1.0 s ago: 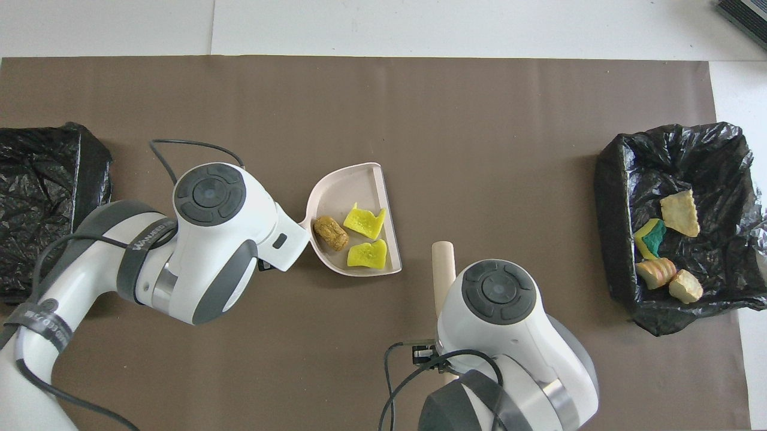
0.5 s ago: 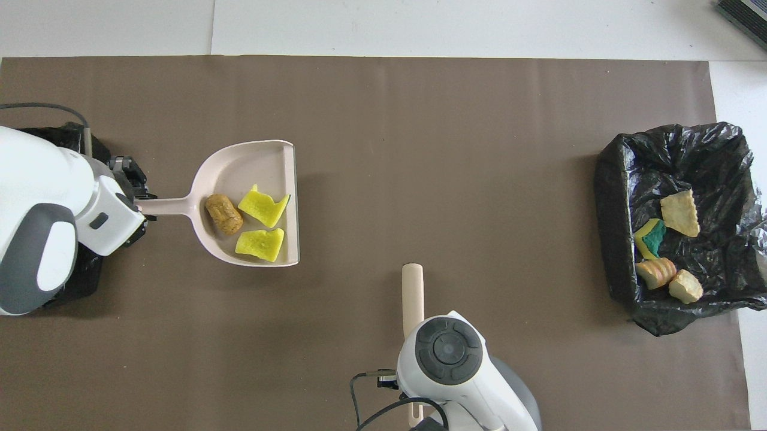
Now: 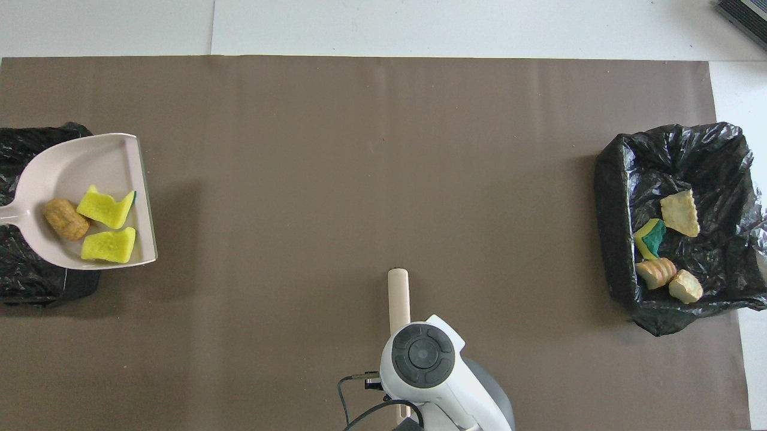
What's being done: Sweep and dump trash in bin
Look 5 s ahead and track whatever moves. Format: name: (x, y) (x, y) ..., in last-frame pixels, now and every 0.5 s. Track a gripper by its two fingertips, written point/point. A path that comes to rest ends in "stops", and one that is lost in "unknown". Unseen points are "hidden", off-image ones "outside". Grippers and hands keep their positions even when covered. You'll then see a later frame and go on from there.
beige dustpan: (72, 202) (10, 207) hidden hidden hidden hidden (43, 170) (178, 149) (298, 155) (355, 151) (377, 152)
yellow sponge piece: (107, 206) (4, 212) hidden (2, 219) (7, 205) (6, 183) hidden hidden (6, 182) stops
yellow sponge piece: (109, 245) (8, 248) hidden (6, 265) (6, 258) (3, 256) (2, 256) hidden (2, 256) stops
brown bread piece: (66, 219) hidden hidden hidden (1, 230) hidden hidden hidden hidden hidden hidden
robot's left gripper: outside outside outside outside outside outside outside (111, 205)/(97, 190) (274, 215)/(258, 209) (346, 204)/(329, 202) (382, 207)/(366, 206)
robot's right gripper: (409, 384)/(396, 384) (409, 388)/(396, 388) (411, 379)/(381, 381) (424, 330)/(374, 330) (481, 265)/(428, 261) (612, 220)/(556, 216) (735, 231)/(666, 226) (741, 235)/(669, 232) stops

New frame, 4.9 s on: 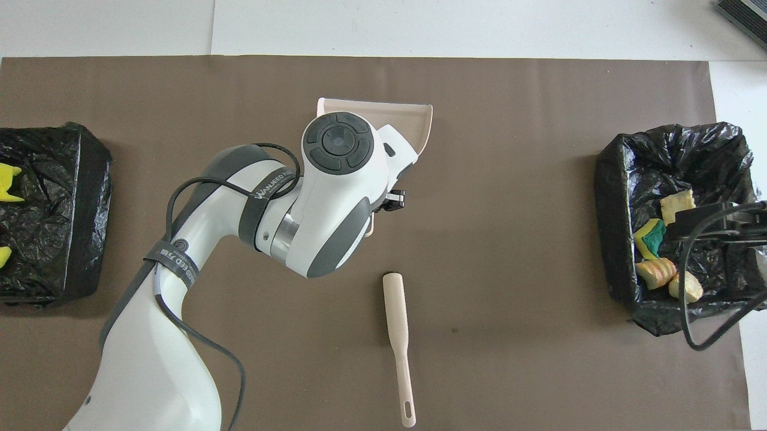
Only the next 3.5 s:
beige dustpan: (374, 150) (391, 159) stops
robot's left gripper: (374, 204)/(358, 203) (397, 211)/(381, 211) (399, 208)/(382, 207) (405, 194)/(364, 194) (325, 173)/(273, 166) (167, 192)/(103, 178) (66, 198)/outside (68, 195)/outside

